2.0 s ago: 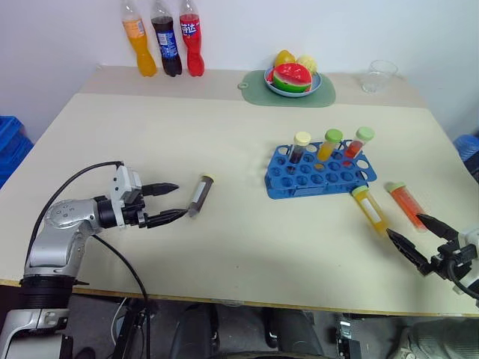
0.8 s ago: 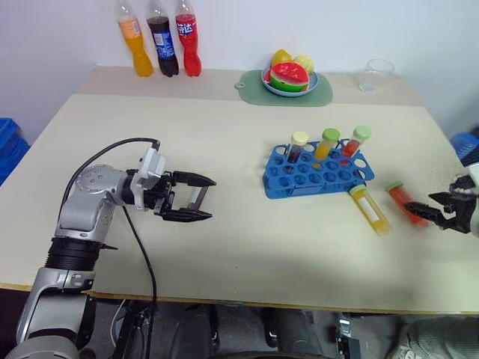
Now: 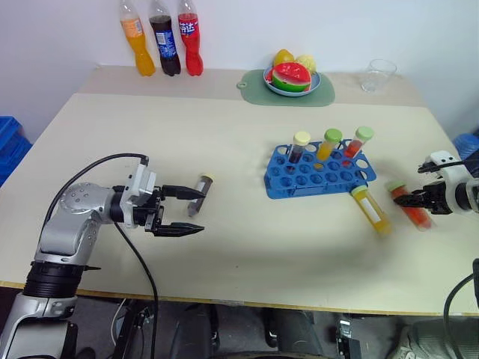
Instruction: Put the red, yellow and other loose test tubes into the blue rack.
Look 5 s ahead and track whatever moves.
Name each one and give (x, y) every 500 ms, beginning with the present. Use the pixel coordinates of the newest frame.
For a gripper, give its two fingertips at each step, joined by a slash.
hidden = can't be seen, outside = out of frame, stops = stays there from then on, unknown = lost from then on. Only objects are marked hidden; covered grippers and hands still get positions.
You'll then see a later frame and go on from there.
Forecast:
red test tube with green cap: (410, 206) (409, 180) (400, 153) (376, 153) (368, 152) (367, 152) (367, 152) (367, 152) (365, 153) (376, 156) (383, 159)
yellow test tube with green cap: (370, 210) (370, 210) (370, 210) (370, 210) (370, 210) (370, 210) (370, 210) (370, 210) (370, 210) (372, 214) (361, 218)
left gripper: (206, 196)/(204, 228) (218, 187)/(220, 217) (228, 179)/(231, 207) (228, 177)/(232, 203) (223, 177)/(228, 203) (222, 176)/(228, 203) (223, 176)/(229, 203) stops
right gripper: (393, 200)/(412, 192) (392, 173)/(411, 165) (385, 143)/(407, 137) (368, 142)/(389, 141) (360, 141)/(380, 140) (353, 146)/(378, 144) (351, 157)/(388, 153) (348, 153)/(381, 141) (353, 147)/(373, 143) (364, 150)/(385, 148) (371, 153)/(391, 152)

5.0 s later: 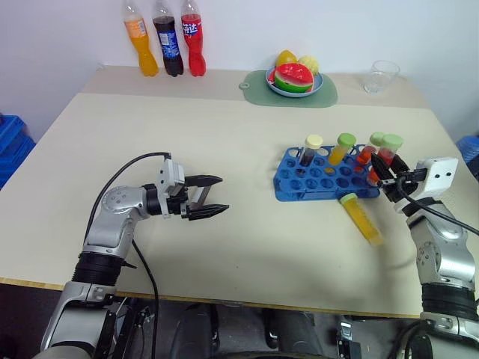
red test tube with green cap: (383, 159) (380, 171) stops
yellow test tube with green cap: (361, 218) (351, 221) (351, 221) (351, 221) (351, 221) (351, 205) (351, 168) (349, 157) (351, 158) (349, 160) (347, 165)
left gripper: (223, 179)/(230, 206) (222, 179)/(229, 206) (225, 179)/(232, 206) (227, 182)/(233, 208) (225, 183)/(232, 209) (224, 182)/(232, 208) (226, 181)/(232, 207) (226, 179)/(233, 205) (226, 178)/(233, 204) (224, 178)/(232, 203) (218, 170)/(228, 192)
right gripper: (371, 153)/(391, 152) (366, 163)/(397, 158) (365, 181)/(397, 170) (353, 195)/(382, 183) (336, 210)/(361, 199) (336, 198)/(353, 189) (336, 157)/(356, 151) (338, 146)/(358, 143) (343, 146)/(362, 146) (342, 147)/(361, 148) (340, 163)/(360, 159)

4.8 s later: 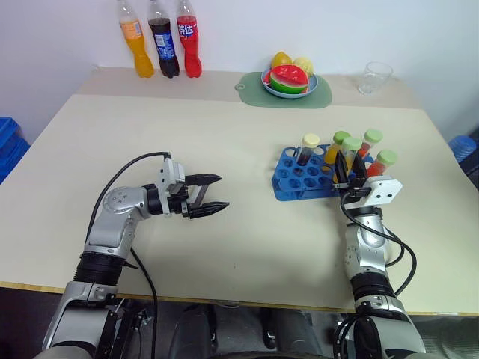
yellow test tube with green cap: (345, 162) (350, 169) (352, 174) (352, 174) (352, 174) (355, 174) stops
dark test tube with cream cap: (200, 195) (200, 195) (200, 195) (202, 195) (206, 196) (237, 168) (288, 156) (316, 162) (328, 165) (333, 167) (329, 171)
left gripper: (222, 178)/(230, 203) (211, 157)/(226, 176) (209, 153)/(223, 163) (212, 171)/(223, 177) (205, 184)/(220, 188) (239, 158)/(246, 163) (293, 144)/(298, 155) (321, 150)/(327, 163) (333, 153)/(340, 166) (332, 155)/(339, 169) (293, 159)/(300, 176)
right gripper: (339, 150)/(357, 151) (342, 182)/(365, 172) (334, 206)/(356, 183) (313, 216)/(325, 183) (303, 222)/(312, 190) (306, 218)/(317, 188) (318, 217)/(336, 190) (328, 219)/(351, 195) (335, 219)/(360, 198) (340, 222)/(368, 202) (351, 234)/(380, 216)

